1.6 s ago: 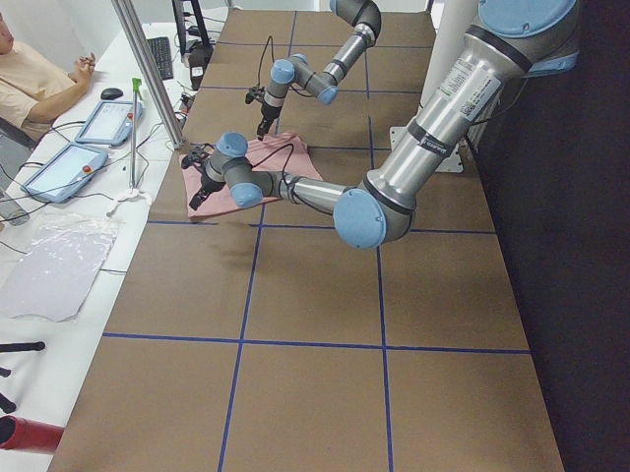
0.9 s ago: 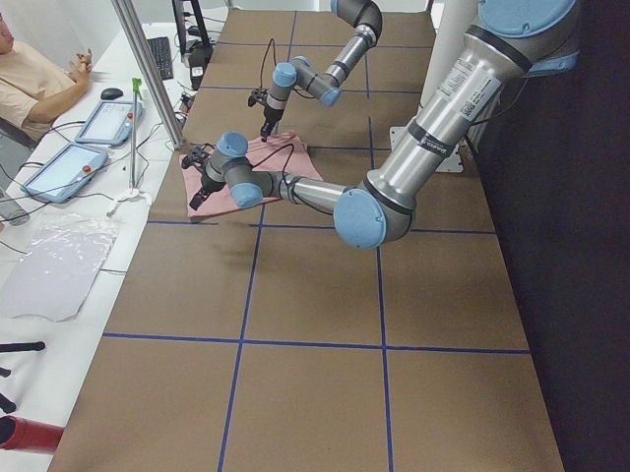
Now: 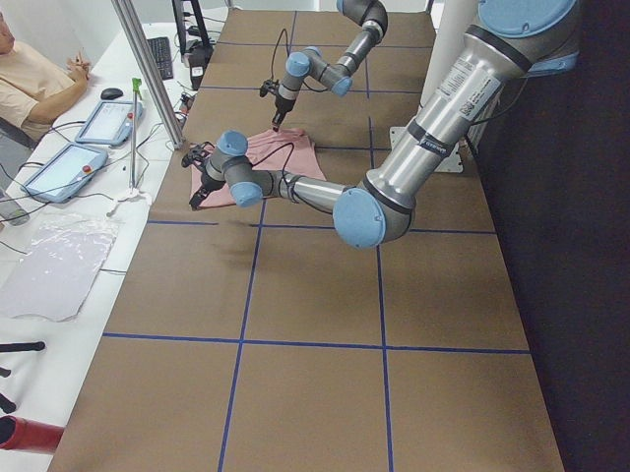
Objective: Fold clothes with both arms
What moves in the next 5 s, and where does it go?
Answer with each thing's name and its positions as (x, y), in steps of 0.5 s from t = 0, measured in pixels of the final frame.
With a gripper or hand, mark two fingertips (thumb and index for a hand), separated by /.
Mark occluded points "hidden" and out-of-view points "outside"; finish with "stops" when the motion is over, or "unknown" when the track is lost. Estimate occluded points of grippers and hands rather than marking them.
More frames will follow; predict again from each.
pink garment: (258, 169) (277, 157) (289, 149) (290, 146) stops
hand on the left: (69, 62)/(78, 55) (71, 61)/(80, 55) (72, 61)/(82, 56) (72, 62)/(83, 57) (74, 62)/(84, 60) (75, 62)/(85, 62) stops
hand on the right: (75, 63)/(80, 53) (76, 64)/(83, 54) (77, 64)/(85, 55) (78, 65)/(88, 56) (78, 66)/(87, 61) (79, 66)/(87, 64) (81, 65)/(89, 64) stops
robot's left gripper: (195, 207)/(210, 192) (196, 204)/(212, 188) (199, 202)/(215, 187) (203, 198)/(219, 183) (209, 193)/(224, 178) (256, 180)/(266, 162) (318, 165)/(322, 145) (339, 169)/(340, 156) (344, 174)/(344, 161) (351, 174)/(352, 164) (353, 173)/(353, 163)
robot's right gripper: (273, 133)/(273, 133) (305, 128)/(305, 128) (319, 121)/(319, 121) (320, 118)/(320, 118) (322, 116)/(323, 110) (331, 101)/(332, 91) stops

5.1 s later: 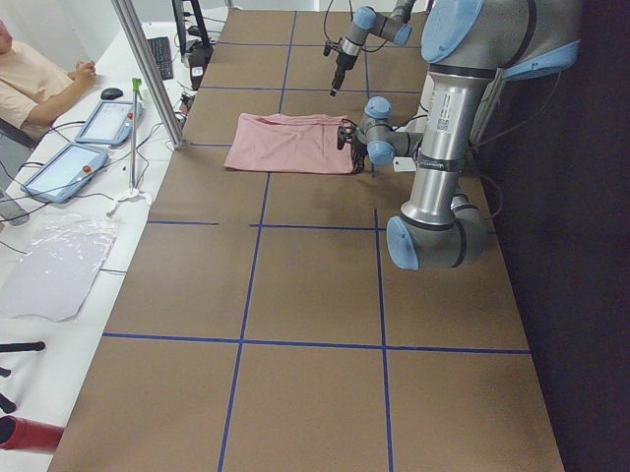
robot's right gripper: (332, 97)/(333, 88) (332, 97)/(333, 88) (332, 97)/(333, 88) (331, 97)/(333, 88) (331, 97)/(333, 88) (331, 97)/(333, 88) (332, 98)/(334, 89) (332, 112)/(338, 104) (335, 127)/(343, 119) (341, 130)/(349, 123) (339, 131)/(347, 124)

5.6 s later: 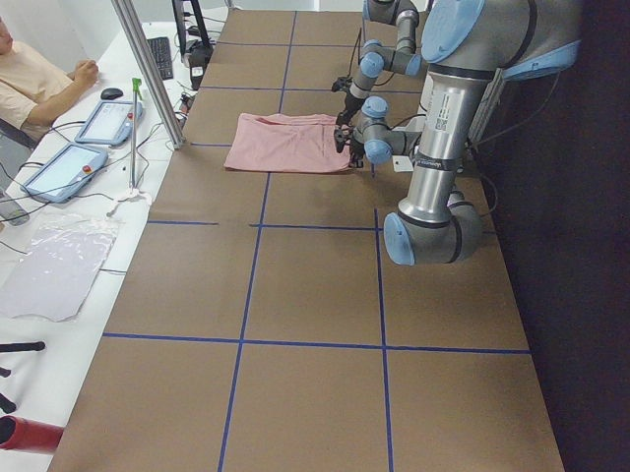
pink garment: (289, 144) (289, 144) (289, 144) (289, 144) (289, 144) (290, 143) (294, 142) (305, 143) (316, 144) stops
robot's left gripper: (350, 167)/(350, 166) (350, 167)/(350, 167) (350, 167)/(350, 166) (350, 167)/(350, 166) (350, 166)/(350, 166) (351, 166)/(350, 166) (354, 156)/(354, 155) (371, 129)/(371, 128) (374, 127)/(374, 127) (359, 136)/(359, 135) (339, 140)/(339, 140)
robot's right gripper: (338, 131)/(346, 124) (338, 132)/(346, 125) (339, 132)/(345, 126) (339, 131)/(344, 127) (339, 130)/(343, 128) (341, 129)/(341, 128) (340, 124)/(341, 124) (354, 99)/(355, 98) (361, 94)/(361, 94) (351, 102)/(351, 101) (331, 108)/(331, 108)

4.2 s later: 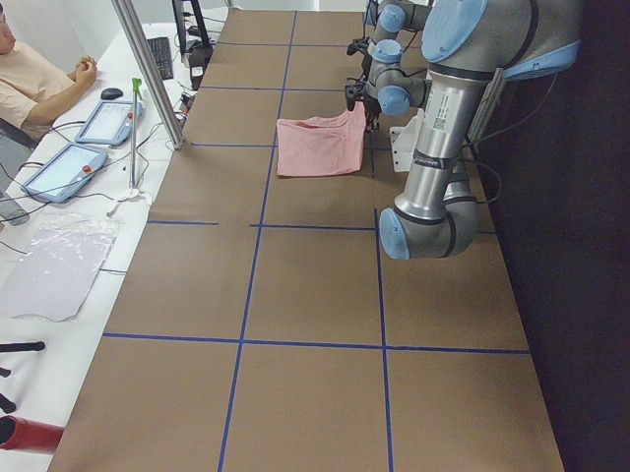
pink garment: (321, 145) (317, 146) (313, 148) (310, 148) stops
robot's left gripper: (369, 131)/(369, 130) (350, 138)/(350, 138) (329, 142)/(329, 142) (293, 156)/(293, 156) (260, 171)/(264, 160) (253, 173)/(265, 155) (227, 188)/(248, 174) (218, 232)/(241, 212) (252, 306)/(269, 276) (287, 339)/(299, 304) (290, 335)/(301, 300)
robot's right gripper: (359, 97)/(360, 97) (343, 105)/(343, 105) (322, 109)/(323, 109) (296, 119)/(297, 118) (261, 116)/(268, 108) (264, 96)/(270, 85) (280, 46)/(281, 34) (303, 14)/(301, 3) (323, 4)/outside (333, 5)/outside (334, 5)/outside

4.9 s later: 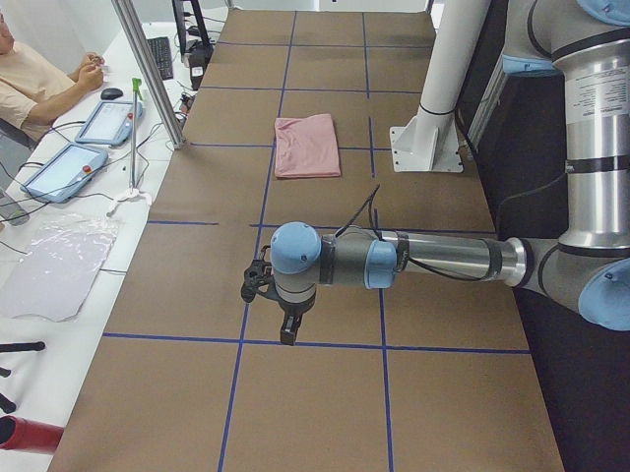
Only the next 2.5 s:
hand on the right: (92, 67)/(101, 67) (93, 68)/(103, 70) (94, 69)/(104, 73) (96, 70)/(108, 74) (99, 69)/(118, 73) (95, 71)/(107, 74)

